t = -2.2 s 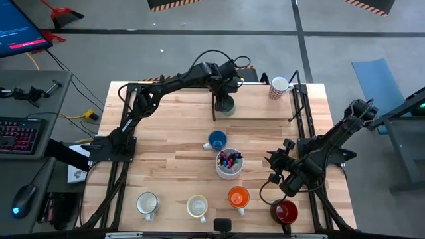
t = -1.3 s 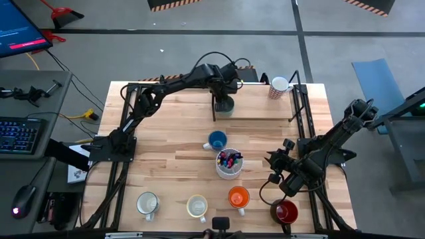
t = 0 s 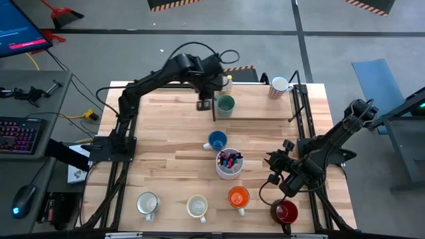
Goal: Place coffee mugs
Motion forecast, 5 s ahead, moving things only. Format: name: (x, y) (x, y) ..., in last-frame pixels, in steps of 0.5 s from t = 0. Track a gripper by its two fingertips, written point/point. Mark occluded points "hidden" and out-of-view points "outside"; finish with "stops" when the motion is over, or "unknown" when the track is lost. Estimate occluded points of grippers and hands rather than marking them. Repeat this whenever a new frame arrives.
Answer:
blue mug with white handle: (216, 141) (216, 141) (216, 141) (216, 141) (216, 141) (217, 141) (218, 141) (219, 141) (216, 141) (220, 132) (242, 121)
robot's left gripper: (210, 94)/(210, 97) (189, 121)/(189, 123) (165, 137)/(165, 140) (175, 136)/(175, 138) (174, 138)/(174, 140) stops
robot's right gripper: (264, 158)/(266, 154) (256, 154)/(258, 150) (232, 132)/(233, 127) (225, 128)/(225, 124) (221, 132)/(221, 128) (219, 134)/(219, 131) (217, 136)/(217, 133) (217, 138)/(217, 135) (214, 135)/(214, 134) (215, 123)/(215, 123) (243, 111)/(243, 111)

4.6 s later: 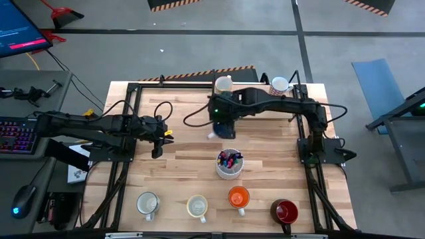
blue mug with white handle: (221, 129) (247, 119) (264, 112) (276, 106) (280, 105) (281, 105) (280, 105) (281, 105) (282, 104) stops
robot's right gripper: (221, 120)/(221, 120) (250, 107)/(250, 107) (276, 104)/(276, 104) (283, 100)/(283, 100) (285, 99)/(285, 99) (285, 100)/(285, 100) (285, 99)/(286, 98) (284, 99)/(286, 97) (286, 95)/(289, 93) (286, 95)/(288, 93) (268, 113)/(269, 110)

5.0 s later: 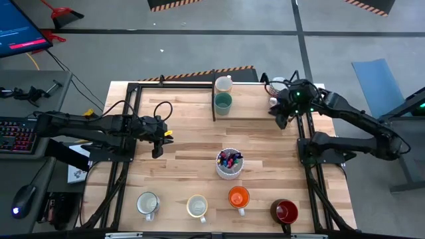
robot's left gripper: (173, 139)/(173, 142) (173, 139)/(173, 142) (169, 159)/(169, 161) (163, 174)/(162, 176) (159, 188)/(158, 191) (159, 201)/(158, 203) (160, 199)/(157, 205) (155, 199)/(152, 206) (154, 190)/(152, 196) (150, 191)/(148, 196) (153, 193)/(151, 198)
robot's right gripper: (268, 113)/(269, 110) (263, 129)/(264, 126) (263, 134)/(263, 131) (263, 130)/(263, 126) (260, 132)/(260, 129) stops

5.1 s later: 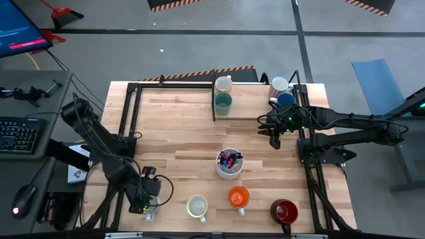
white mug with blue stripes: (149, 204) (149, 204) (155, 196) (180, 161) (205, 126) (225, 118) (231, 118) (232, 120) stops
robot's left gripper: (154, 193)/(152, 199) (156, 193)/(155, 197) (158, 188)/(158, 188) (183, 149)/(182, 150) (205, 117)/(205, 117) (226, 107)/(226, 107) (226, 111)/(226, 111) (226, 115)/(226, 116) (225, 117)/(225, 117) (230, 113)/(230, 114) (231, 117)/(231, 117)
robot's right gripper: (258, 132)/(258, 129) (258, 132)/(258, 129) (258, 133)/(258, 129) (261, 135)/(261, 131) (259, 128)/(259, 124) (251, 130)/(252, 127) (244, 130)/(244, 126) (240, 136)/(240, 130) (239, 134)/(240, 127) (239, 134)/(239, 127) (238, 129)/(239, 122)

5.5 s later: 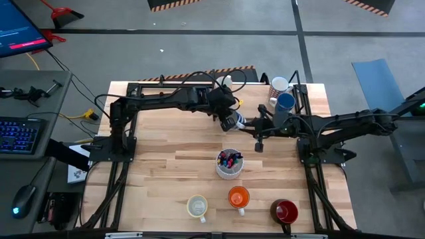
white mug with blue stripes: (236, 119) (235, 119) (237, 117) (238, 114) (243, 112) (247, 108) (252, 98) (254, 96) (250, 97) (248, 98) (246, 100)
robot's left gripper: (232, 116)/(232, 116) (232, 111)/(233, 112) (239, 105)/(239, 107) (242, 102)/(243, 104) (240, 98)/(240, 101) (224, 101)/(225, 105) (184, 115)/(184, 119) (179, 121)/(180, 124) stops
robot's right gripper: (239, 126)/(240, 124) (239, 126)/(239, 125) (239, 128)/(239, 127) (238, 126)/(238, 126) (240, 127)/(240, 127) (240, 122)/(240, 122) (241, 110)/(241, 110) (243, 105)/(243, 105) (237, 104)/(237, 104) (235, 106)/(235, 106) (234, 108)/(234, 108)

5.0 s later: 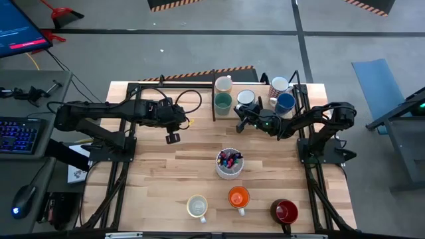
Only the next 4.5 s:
robot's right gripper: (234, 108)/(234, 108) (234, 108)/(234, 108) (233, 106)/(233, 106) (233, 106)/(233, 106) (233, 106)/(233, 106) (232, 107)/(233, 106) (231, 108)/(233, 105) (232, 110)/(235, 107) (239, 113)/(241, 111) (244, 110)/(247, 108)

